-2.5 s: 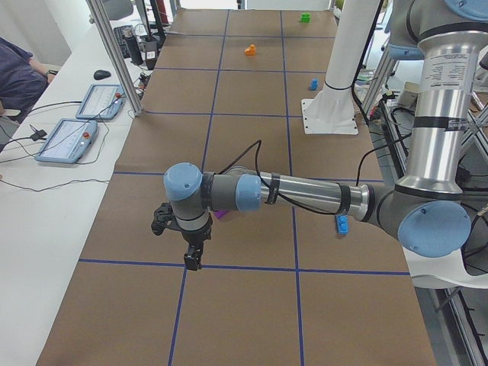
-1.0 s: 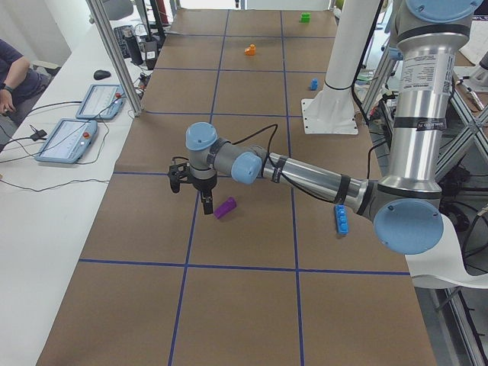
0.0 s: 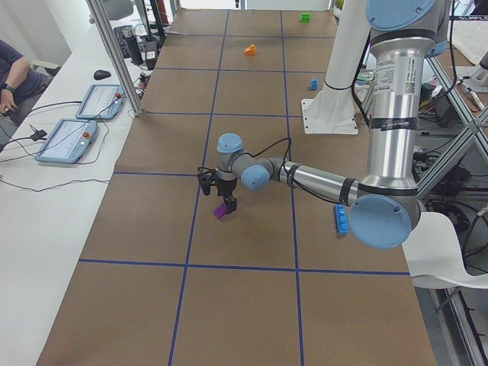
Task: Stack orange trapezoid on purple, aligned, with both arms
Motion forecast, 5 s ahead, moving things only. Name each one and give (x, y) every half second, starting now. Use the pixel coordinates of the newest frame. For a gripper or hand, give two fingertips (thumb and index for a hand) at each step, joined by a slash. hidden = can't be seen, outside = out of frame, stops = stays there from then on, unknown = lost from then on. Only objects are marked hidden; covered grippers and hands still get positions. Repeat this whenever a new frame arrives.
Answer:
purple trapezoid block: (225, 207) (225, 207) (224, 208) (223, 195) (223, 161) (222, 136) (221, 113) (222, 108) (222, 111) stops
robot's left gripper: (228, 212)/(220, 196) (233, 216)/(225, 200) (234, 214)/(228, 202) (230, 199)/(228, 193) (228, 165)/(228, 160) (230, 124)/(232, 119) (225, 114)/(227, 110) (225, 112)/(228, 108) (226, 116)/(229, 112) (223, 113)/(230, 103) (211, 100)/(216, 89)

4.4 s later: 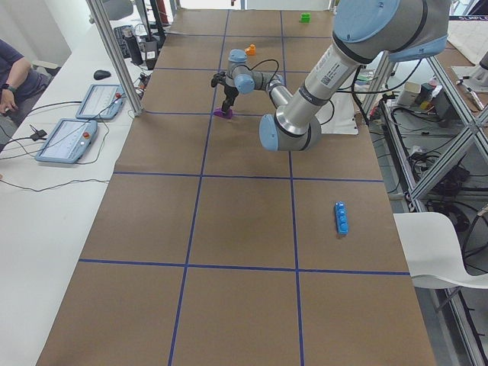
orange trapezoid block: (250, 50) hidden hidden hidden hidden hidden hidden (230, 54) hidden hidden hidden
person's hand with wristwatch: (16, 108)/(11, 113) outside outside outside (6, 70)/(3, 76) (18, 87)/(13, 92) (20, 88)/(14, 94) stops
robot's left gripper: (225, 115)/(231, 106) (212, 103)/(218, 92) (207, 95)/(213, 84) (207, 98)/(214, 87) (207, 100)/(214, 89) (207, 101)/(214, 90) (208, 104)/(215, 93) (204, 118)/(213, 107) (189, 151)/(202, 138) (183, 168)/(198, 155) (184, 171)/(199, 158)
robot's right gripper: (234, 7)/(236, 2) (233, 12)/(235, 7) (242, 30)/(244, 24) (249, 44)/(250, 38) (252, 52)/(252, 44) (251, 54)/(252, 49) (249, 52)/(249, 50) (234, 53)/(235, 50) (227, 72)/(229, 69) (225, 93)/(228, 89) (224, 103)/(227, 100)

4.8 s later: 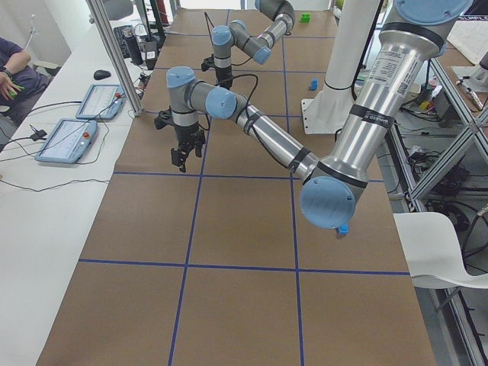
person's hand with wristwatch: (22, 88)/(16, 95) (22, 88)/(16, 95) (22, 88)/(16, 95) (22, 88)/(16, 95) (21, 88)/(15, 94) (17, 85)/(11, 91) stops
robot's left gripper: (184, 171)/(199, 157) (184, 172)/(199, 158) (184, 172)/(199, 158) (184, 173)/(199, 159) (185, 173)/(200, 160) (185, 173)/(200, 160) (185, 174)/(200, 160) (184, 175)/(199, 161) (177, 197)/(194, 181) (179, 227)/(194, 206) (198, 261)/(210, 236)
robot's right gripper: (225, 100)/(228, 97) (224, 104)/(227, 101) (223, 105)/(226, 102) (225, 107)/(228, 104) (224, 109)/(227, 105) (224, 111)/(227, 107) (222, 111)/(227, 105) (217, 97)/(224, 89) (223, 59)/(226, 50) (228, 23)/(228, 16) (235, 10)/(235, 3)

